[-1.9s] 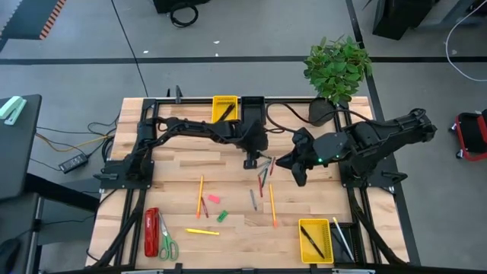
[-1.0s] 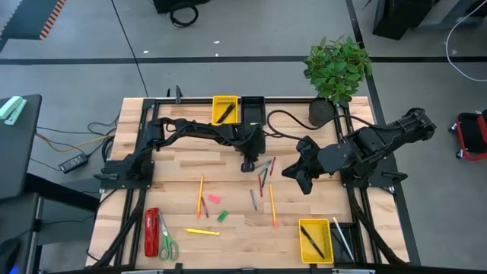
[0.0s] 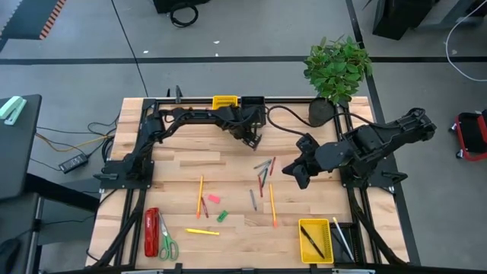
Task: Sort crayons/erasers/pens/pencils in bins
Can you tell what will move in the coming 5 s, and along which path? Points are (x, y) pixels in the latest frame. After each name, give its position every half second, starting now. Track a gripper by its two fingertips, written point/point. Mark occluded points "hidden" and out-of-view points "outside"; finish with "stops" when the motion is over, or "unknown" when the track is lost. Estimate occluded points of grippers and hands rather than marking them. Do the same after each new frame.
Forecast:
robot's left gripper: (244, 136)/(250, 141) (255, 147)/(262, 151) (254, 144)/(261, 148) (253, 145)/(255, 146) (254, 149)/(254, 149) (268, 136)/(268, 136) (267, 108)/(267, 109) (256, 121)/(258, 123) (253, 140)/(259, 145) (252, 146)/(257, 151) (253, 146)/(258, 150)
robot's right gripper: (283, 172)/(283, 171) (289, 170)/(290, 169) (298, 168)/(299, 167) (308, 166)/(309, 164) (307, 160)/(307, 159) (306, 156)/(306, 154) (308, 153)/(309, 152) (306, 142)/(308, 141) (306, 139)/(307, 137) (306, 151)/(307, 150) (319, 171)/(320, 170)

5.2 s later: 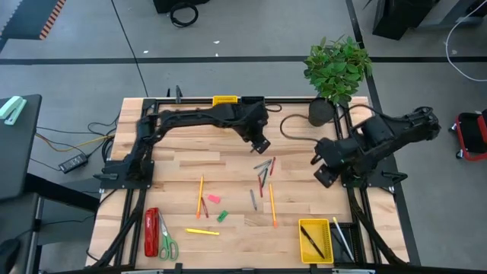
slim black pen: (312, 242) hidden hidden hidden hidden hidden hidden hidden hidden hidden (273, 188)
robot's left gripper: (259, 141)/(264, 146) (266, 138)/(269, 144) (252, 173)/(252, 180) (256, 178)/(256, 184) (260, 174)/(261, 179) (260, 176)/(260, 179) (260, 176)/(260, 179) (260, 176)/(260, 179) (260, 176)/(260, 179) (260, 173)/(260, 176) (239, 137)/(240, 139)
robot's right gripper: (320, 181)/(323, 179) (319, 222)/(325, 218) (311, 264)/(317, 260) (313, 251)/(318, 246) (312, 245)/(317, 240) (310, 241)/(314, 237) (311, 239)/(313, 238) (309, 247)/(310, 246) (311, 244)/(313, 243) (306, 234)/(308, 233) (268, 191)/(269, 189)

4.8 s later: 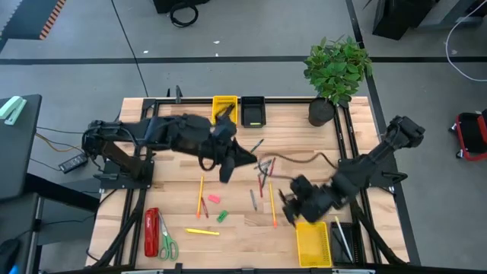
slim black pen: (287, 208) (253, 158) (244, 134) (245, 130) (247, 126) (247, 121) (242, 116) (238, 111) (233, 106) (227, 102) (224, 102)
robot's left gripper: (256, 157)/(256, 159) (212, 105)/(215, 108) (227, 90)/(235, 93) (246, 105)/(256, 110) (242, 106)/(252, 109) (236, 104)/(246, 108) (242, 100)/(251, 104) (247, 101)/(248, 102) (232, 92)/(234, 93) (234, 93)/(235, 94) (231, 95)/(232, 96)
robot's right gripper: (284, 206)/(285, 205) (251, 157)/(253, 156) (242, 131)/(243, 130) (243, 124)/(244, 123) (244, 124)/(245, 123) (245, 119)/(246, 118) (243, 115)/(244, 114) (243, 115)/(244, 114) (244, 112)/(246, 111) (243, 128)/(244, 127) (245, 134)/(247, 133)

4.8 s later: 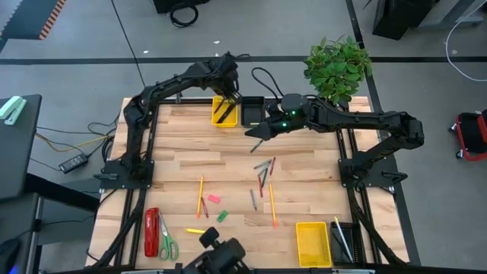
slim black pen: (224, 100) (225, 105) (226, 110) (227, 112) (227, 113) hidden hidden (227, 113) stops
robot's left gripper: (230, 93)/(232, 94) (232, 95)/(234, 96) (228, 104)/(230, 105) (228, 98)/(233, 102) (222, 119)/(226, 124) (216, 132)/(219, 137) (214, 125)/(217, 127) (210, 120)/(213, 123) (208, 116)/(211, 120) (207, 114)/(210, 118) (205, 120)/(208, 123)

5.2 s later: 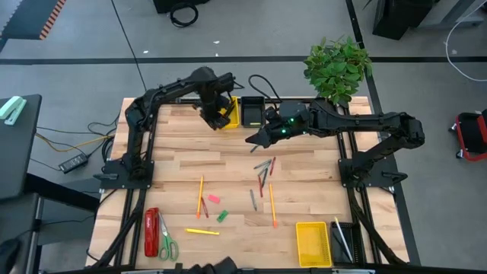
robot's left gripper: (213, 128)/(216, 130) (227, 130)/(230, 131) (222, 127)/(226, 128) (218, 127)/(222, 128) (224, 124)/(227, 125) (221, 105)/(224, 106) (223, 112)/(226, 114) (218, 115)/(220, 117) (215, 127)/(218, 129) (216, 121)/(218, 123) (221, 137)/(223, 139)
robot's right gripper: (245, 141)/(248, 139) (252, 143)/(256, 142) (253, 143)/(256, 143) (253, 144)/(256, 143) (253, 144)/(256, 142) (253, 146)/(256, 145) (253, 147)/(256, 147) stops

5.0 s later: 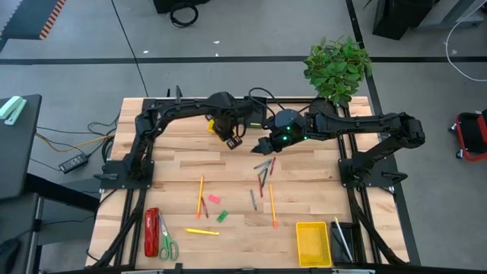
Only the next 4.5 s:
robot's left gripper: (221, 137)/(223, 139) (214, 143)/(215, 144) (222, 134)/(223, 134) (228, 132)/(228, 133) (227, 127)/(227, 128) (233, 124)/(233, 124) (228, 129)/(229, 130) (216, 117)/(216, 118) (203, 109)/(204, 109) (191, 103)/(191, 104)
robot's right gripper: (253, 151)/(256, 150) (253, 151)/(256, 151) (253, 150)/(256, 149) (253, 150)/(256, 149) (253, 150)/(256, 149) (255, 148)/(259, 148) (264, 149)/(268, 149) (274, 135)/(279, 135) (261, 138)/(264, 139) (248, 122)/(252, 123)

